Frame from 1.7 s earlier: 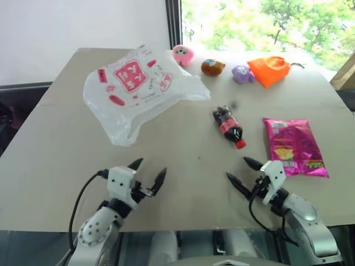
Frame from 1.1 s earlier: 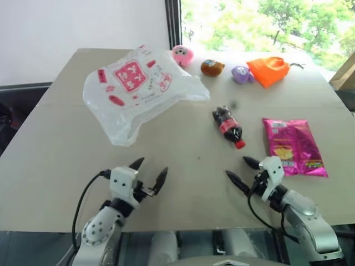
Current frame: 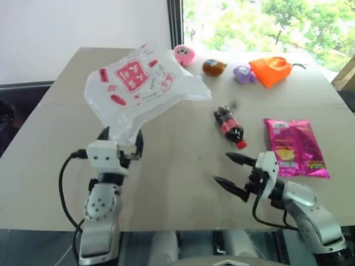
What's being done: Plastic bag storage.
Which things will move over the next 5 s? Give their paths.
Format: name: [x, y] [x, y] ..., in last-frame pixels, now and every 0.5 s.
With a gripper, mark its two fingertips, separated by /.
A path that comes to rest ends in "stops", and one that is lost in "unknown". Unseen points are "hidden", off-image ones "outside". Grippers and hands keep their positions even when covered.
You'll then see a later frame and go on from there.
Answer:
white plastic bag with red print: [143, 91] [143, 90] [143, 89] [143, 88] [148, 91] [157, 99] [168, 103] [190, 100] [197, 99] [200, 99] [201, 98]
cola bottle with red cap: [230, 126] [230, 126] [230, 126] [229, 126] [228, 126] [207, 122] [199, 101] [226, 98] [225, 99] [218, 96] [218, 95]
left gripper: [109, 126]/[140, 129] [116, 127]/[135, 128] [124, 127]/[131, 127] [133, 124]/[136, 124] [152, 124]/[154, 124] [171, 135]/[174, 136] [184, 153]/[186, 154] [180, 150]/[182, 151] [179, 144]/[180, 145] [180, 140]/[181, 142] [183, 136]/[185, 137]
right gripper: [214, 177]/[225, 154] [216, 157]/[231, 136] [218, 138]/[236, 118] [219, 130]/[237, 118] [220, 131]/[235, 121] [199, 128]/[212, 117] [193, 105]/[207, 98] [219, 100]/[234, 96] [214, 109]/[233, 102] [204, 129]/[222, 116] [236, 143]/[258, 127]

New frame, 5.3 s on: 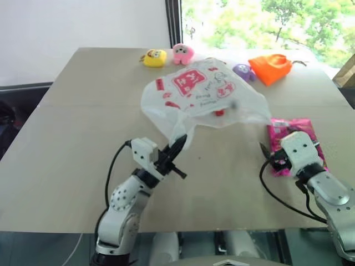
white plastic bag with red print: [201, 98] [204, 100] [206, 101] [206, 100] [201, 98] [202, 98] [202, 98] [200, 94] [195, 89] stops
pink chip packet: [297, 147] [304, 148] [311, 149] [318, 148] [315, 89] [239, 109] [221, 122] [217, 81] [203, 99] [202, 105] [186, 88]
left gripper: [185, 134]/[187, 135] [183, 135]/[185, 136] [182, 137]/[184, 138] [183, 136]/[185, 137] [184, 134]/[186, 135] [179, 128]/[181, 129] [178, 127]/[180, 129] [177, 120]/[179, 121] [167, 95]/[169, 96] [170, 99]/[172, 100] [176, 105]/[178, 106]
right gripper: [260, 142]/[288, 128] [271, 141]/[298, 132] [282, 139]/[308, 135] [299, 135]/[304, 134] [318, 92]/[322, 91] [255, 115]/[256, 112] [230, 125]/[231, 121] [233, 91]/[236, 83] [221, 104]/[220, 102] [213, 109]/[214, 105] [192, 90]/[198, 78]

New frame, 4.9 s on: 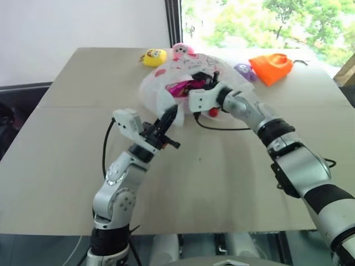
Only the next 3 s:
white plastic bag with red print: [195, 90] [194, 93] [194, 96] [195, 77] [194, 54] [205, 37] [204, 55]
cola bottle with red cap: [211, 96] [211, 96] [211, 96] [206, 92] [200, 87] [214, 82] [217, 94]
pink chip packet: [186, 87] [187, 90] [187, 93] [189, 83] [191, 70] [200, 56] [199, 69]
left gripper: [176, 104]/[178, 105] [174, 106]/[177, 108] [173, 109]/[175, 110] [158, 69]/[161, 70] [140, 18]/[143, 20] [127, 2]/[131, 2] [133, 42]/[146, 49]
right gripper: [187, 87]/[192, 76] [210, 103]/[224, 87] [234, 119]/[256, 99] [250, 73]/[264, 62] [273, 14]/[278, 10] [283, 0]/[286, 0] [277, 41]/[287, 38]

